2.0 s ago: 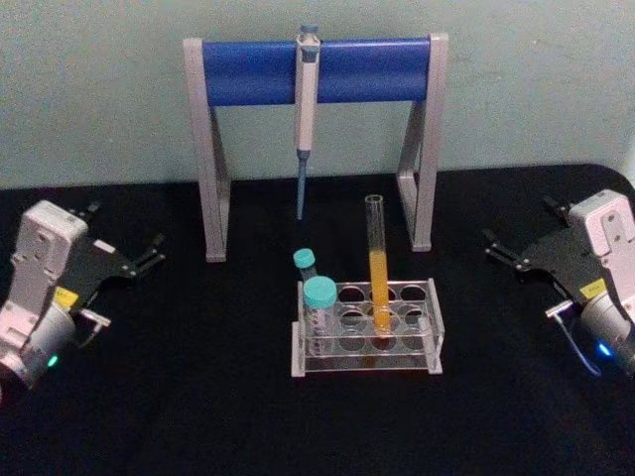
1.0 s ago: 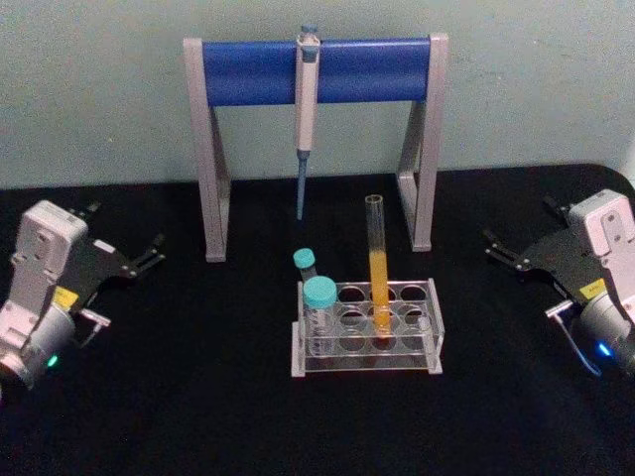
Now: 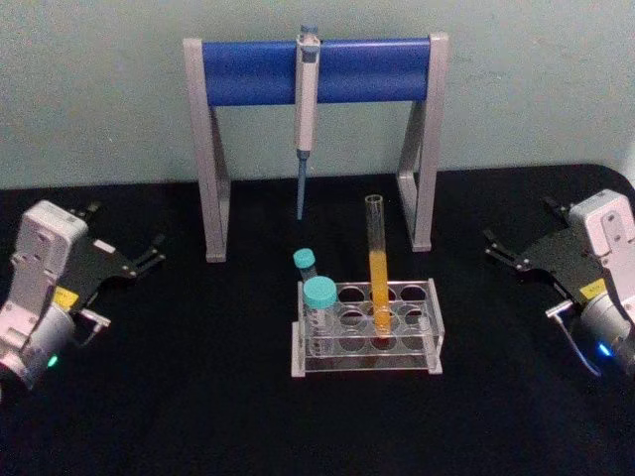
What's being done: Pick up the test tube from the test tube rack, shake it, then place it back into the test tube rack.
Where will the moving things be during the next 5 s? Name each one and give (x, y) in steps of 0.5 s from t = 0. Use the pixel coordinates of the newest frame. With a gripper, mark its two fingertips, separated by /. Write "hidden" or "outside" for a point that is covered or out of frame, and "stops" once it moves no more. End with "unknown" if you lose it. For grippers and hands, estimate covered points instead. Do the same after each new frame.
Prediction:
robot's right gripper: (494, 242)/(550, 210) (494, 242)/(550, 210) (492, 243)/(548, 212) (462, 256)/(516, 225) (422, 280)/(468, 247) (387, 304)/(426, 265) (363, 289)/(402, 252) (352, 280)/(391, 245) (353, 279)/(390, 245) (361, 271)/(382, 252) (369, 266)/(378, 257)

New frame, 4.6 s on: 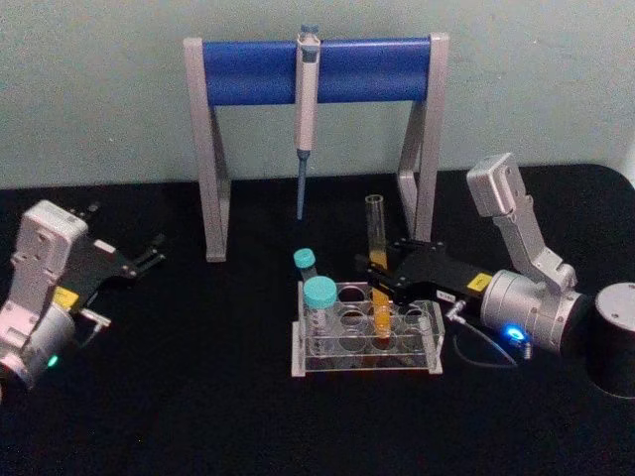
glass test tube with orange liquid: (378, 268) (379, 266) (380, 261) (391, 252) (397, 236) (396, 211) (409, 202) (420, 223) (392, 216) (391, 193) (414, 192)
robot's right gripper: (364, 269)/(381, 254) (369, 266)/(378, 257) (369, 262)/(379, 253) (378, 259)/(388, 250) (388, 227)/(399, 217) (385, 199)/(396, 190) (393, 193)/(404, 184) (412, 225)/(423, 214) (372, 228)/(382, 218) (381, 186)/(393, 177) (401, 187)/(413, 178)

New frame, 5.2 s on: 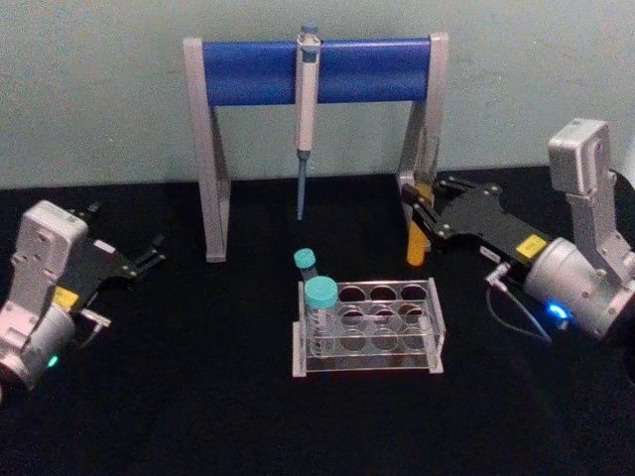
glass test tube with orange liquid: (423, 197) (399, 239) (394, 207) (394, 187) (410, 200) (407, 224) (386, 226) (389, 196) (400, 189) stops
robot's right gripper: (412, 198)/(424, 189) (386, 240)/(396, 230) (364, 201)/(375, 192) (384, 186)/(396, 178) (396, 190)/(408, 181) (405, 226)/(415, 216) (365, 220)/(375, 210) (383, 189)/(395, 180) (390, 189)/(402, 181) stops

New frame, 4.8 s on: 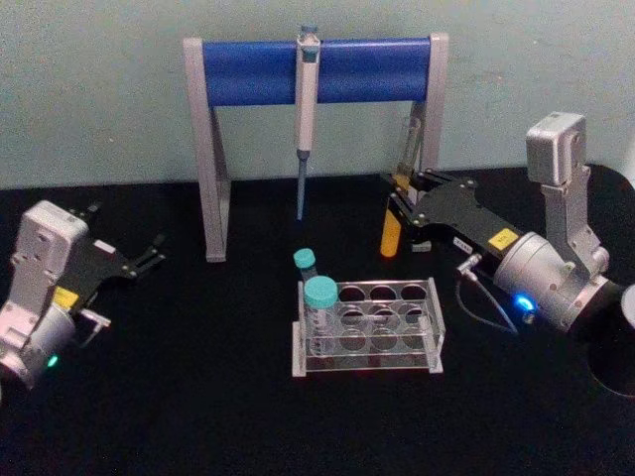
glass test tube with orange liquid: (400, 187) (400, 187) (400, 191) (400, 199) (397, 219) (395, 231) (393, 238) (390, 246) (388, 254) (386, 261) (384, 264)
robot's right gripper: (389, 187)/(401, 180) (389, 188)/(401, 180) (388, 189)/(400, 181) (390, 198)/(401, 190) (386, 219)/(397, 210) (384, 227)/(395, 218) (382, 232)/(393, 224) (380, 241)/(390, 233) (378, 251)/(389, 243) (376, 261)/(387, 253) (374, 270)/(385, 262)

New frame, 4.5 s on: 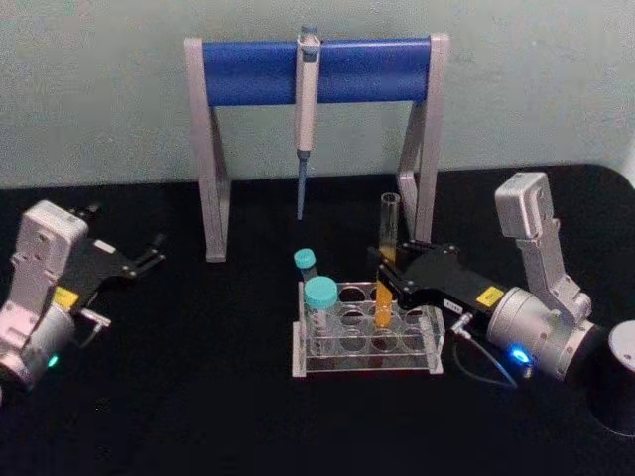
robot's right gripper: (376, 261)/(387, 253) (374, 270)/(385, 262) (375, 273)/(386, 265) (373, 275)/(387, 263) (362, 282)/(396, 255) (362, 285)/(406, 249) (441, 265)/(494, 235) (465, 288)/(521, 266) (456, 303)/(509, 281) stops

